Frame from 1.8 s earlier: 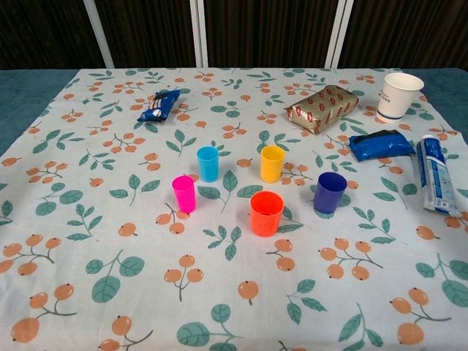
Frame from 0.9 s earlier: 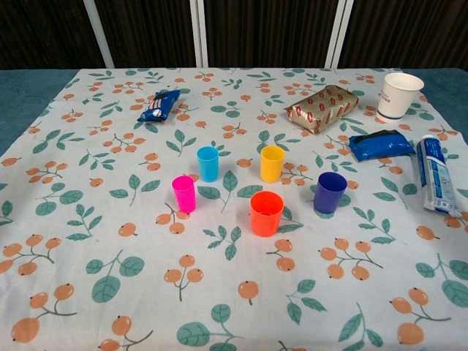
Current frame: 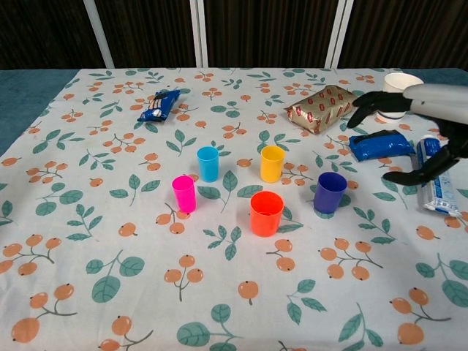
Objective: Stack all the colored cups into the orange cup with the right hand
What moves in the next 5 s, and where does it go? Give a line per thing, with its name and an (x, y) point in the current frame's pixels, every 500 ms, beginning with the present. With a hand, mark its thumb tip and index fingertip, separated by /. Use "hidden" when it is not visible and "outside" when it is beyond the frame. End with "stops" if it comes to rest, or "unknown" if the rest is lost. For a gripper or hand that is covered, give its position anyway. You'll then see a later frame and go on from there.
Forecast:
dark purple cup: (330, 193) (330, 193) (330, 193) (330, 193) (333, 192) (334, 189) (330, 180) (300, 164) (268, 172) (266, 182) (271, 190)
five-fingered robot hand: (383, 176)/(349, 127) (339, 194)/(312, 159) (329, 195)/(311, 169) (328, 195)/(317, 176) (333, 196)/(321, 179) (332, 195)/(321, 178) (328, 187)/(316, 170) (299, 173)/(283, 152) (266, 183)/(250, 161) (262, 192)/(248, 171) (268, 200)/(255, 180)

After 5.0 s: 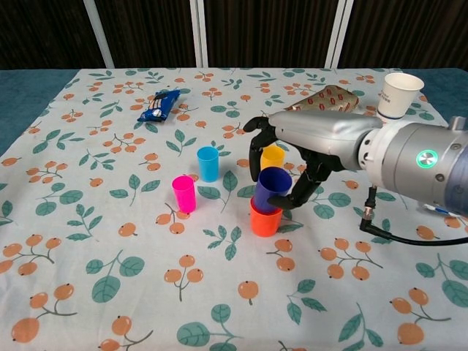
dark purple cup: (271, 190) (266, 208) stops
yellow cup: (272, 164) (272, 164) (272, 164) (272, 164) (272, 164) (272, 164) (273, 165) (270, 161) (257, 149) (262, 160) (273, 178)
five-fingered robot hand: (268, 200)/(255, 180) (268, 206)/(238, 154) (270, 183)/(241, 133) (268, 162)/(247, 123) (265, 165)/(250, 136) (268, 165)/(259, 144) (274, 170)/(266, 149) (271, 166)/(264, 146) (260, 154)/(249, 131) (268, 168)/(252, 144) (280, 187)/(262, 164)

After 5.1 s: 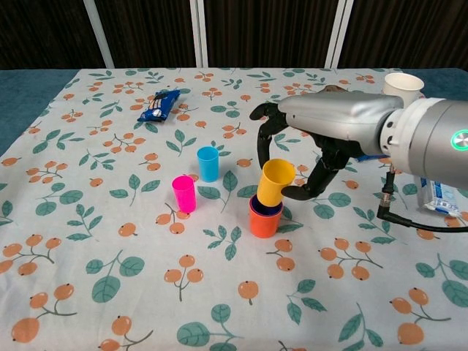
yellow cup: (275, 182) (269, 189) (265, 202) (265, 210) stops
light blue cup: (208, 164) (208, 164) (208, 164) (208, 164) (208, 164) (208, 164) (208, 164) (208, 164) (203, 157) (214, 137) (238, 152)
five-fingered robot hand: (282, 191)/(264, 168) (276, 198)/(259, 176) (273, 205)/(248, 168) (251, 188)/(226, 147) (231, 172)/(217, 142) (220, 169)/(211, 143) (214, 169)/(208, 146) (209, 168)/(206, 148) (203, 159)/(201, 140) (215, 140)/(211, 119) (242, 155)/(233, 132)

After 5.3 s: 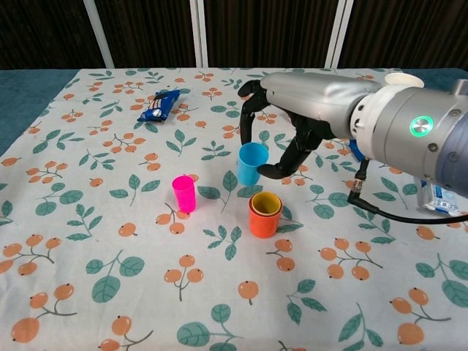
light blue cup: (252, 164) (261, 175) (265, 188) (267, 201) (265, 209) stops
pink cup: (185, 194) (185, 194) (185, 194) (185, 194) (185, 194) (185, 194) (185, 194) (185, 194) (189, 182) (193, 166) (251, 153)
five-fingered robot hand: (258, 169)/(246, 145) (268, 180)/(255, 156) (272, 192)/(259, 169) (276, 205)/(250, 158) (244, 191)/(217, 141) (204, 183)/(191, 150) (196, 191)/(187, 163) (191, 194)/(185, 172) (192, 183)/(188, 162) (195, 166)/(192, 146) (257, 151)/(250, 130)

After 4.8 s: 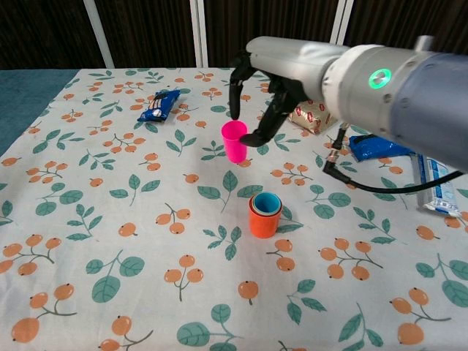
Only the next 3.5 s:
pink cup: (235, 141) (281, 175) (267, 186) (261, 187) (260, 197) (265, 208) stops
five-fingered robot hand: (241, 139)/(235, 118) (290, 175)/(281, 152) (276, 186)/(268, 162) (269, 187)/(262, 165) (274, 194)/(268, 174) (285, 200)/(265, 164) outside outside

